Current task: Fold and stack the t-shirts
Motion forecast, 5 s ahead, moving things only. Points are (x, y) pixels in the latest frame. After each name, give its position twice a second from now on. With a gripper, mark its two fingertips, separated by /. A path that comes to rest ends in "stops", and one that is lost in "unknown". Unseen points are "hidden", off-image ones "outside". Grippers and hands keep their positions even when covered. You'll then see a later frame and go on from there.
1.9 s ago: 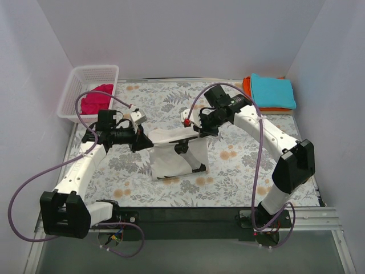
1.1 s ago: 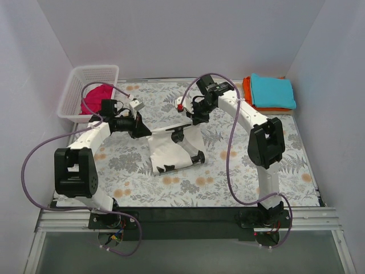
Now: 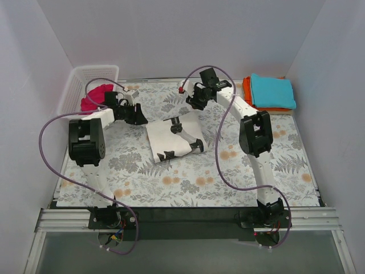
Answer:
white t-shirt with black print: (176, 137) (176, 137) (176, 137) (176, 137) (176, 137) (176, 137) (178, 135) (179, 135) (179, 135) (181, 132) (182, 131)
robot's left gripper: (143, 121)/(148, 122) (148, 114)/(155, 117) (173, 112)/(178, 117) (179, 111)/(184, 116) (183, 114)/(186, 117) (186, 115)/(186, 116) (190, 112)/(191, 113) (185, 106)/(189, 110) (168, 103)/(169, 103) (171, 118)/(172, 117) (171, 123)/(172, 122)
robot's right gripper: (193, 108)/(195, 102) (194, 114)/(199, 108) (204, 109)/(206, 109) (198, 114)/(200, 114) (196, 116)/(199, 116) (197, 118)/(198, 118) (196, 119)/(197, 119) (204, 112)/(208, 111) (190, 102)/(191, 101) (185, 120)/(186, 120) (186, 125)/(187, 125)

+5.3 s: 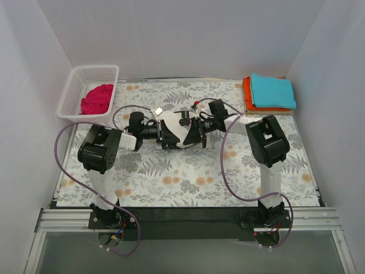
white t-shirt with black print: (182, 131) (182, 131) (182, 131) (183, 130) (184, 128) (184, 128) (184, 128) (185, 128) (185, 127) (186, 126) (193, 122)
robot's left gripper: (179, 141)/(180, 140) (169, 147)/(170, 145) (170, 112)/(172, 111) (165, 116)/(166, 114) (178, 110)/(184, 115) (198, 143)/(200, 153) (202, 142)/(203, 146) (207, 139)/(207, 140) (208, 133)/(209, 134) (209, 134)/(209, 135) (204, 127)/(209, 133)
robot's right gripper: (183, 143)/(184, 143) (190, 152)/(191, 152) (186, 110)/(187, 110) (191, 113)/(193, 114) (203, 97)/(211, 97) (220, 127)/(233, 129) (223, 127)/(234, 130) (218, 127)/(227, 135) (206, 123)/(212, 132) (201, 119)/(206, 126) (204, 115)/(204, 115)

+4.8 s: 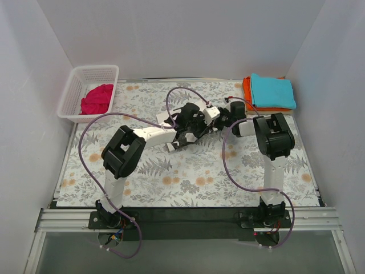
white t-shirt with black print: (186, 125) (202, 116) (219, 105) (234, 96) (245, 91) (254, 86) (260, 87) (267, 87) (271, 90) stops
robot's left gripper: (208, 130)/(210, 133) (181, 111)/(190, 118) (172, 120)/(182, 127) (171, 120)/(181, 126) (171, 120)/(181, 126) (170, 120)/(183, 128) (170, 120)/(184, 129) (170, 121)/(184, 129) (171, 122)/(184, 130) (171, 123)/(185, 130) (154, 108)/(168, 110)
robot's right gripper: (203, 122)/(203, 123) (217, 110)/(218, 110) (237, 86)/(238, 86) (249, 79)/(249, 79) (259, 76)/(260, 75) (266, 67)/(266, 67) (276, 62)/(277, 61) (286, 72)/(287, 71) (282, 84)/(296, 80) (283, 72)/(301, 66) (260, 77)/(275, 72)

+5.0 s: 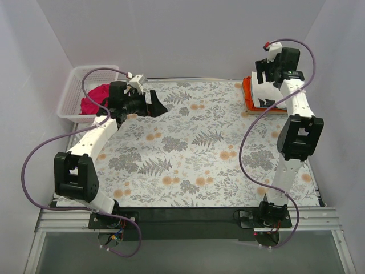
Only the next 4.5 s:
robot's left gripper: (154, 108)/(168, 110) (153, 107)/(167, 109) (153, 109)/(167, 111) (152, 110)/(167, 112) (152, 110)/(167, 113) (152, 111)/(166, 114) (152, 111)/(167, 114) (153, 111)/(167, 114) (153, 110)/(167, 112) (144, 108)/(161, 108)
robot's right gripper: (260, 77)/(275, 72) (262, 78)/(272, 77) (249, 75)/(258, 74) (246, 82)/(253, 80) (251, 79)/(258, 76) (251, 81)/(257, 79) (254, 81)/(254, 81) (251, 83)/(251, 83) (242, 85)/(256, 79) (246, 72)/(268, 64)

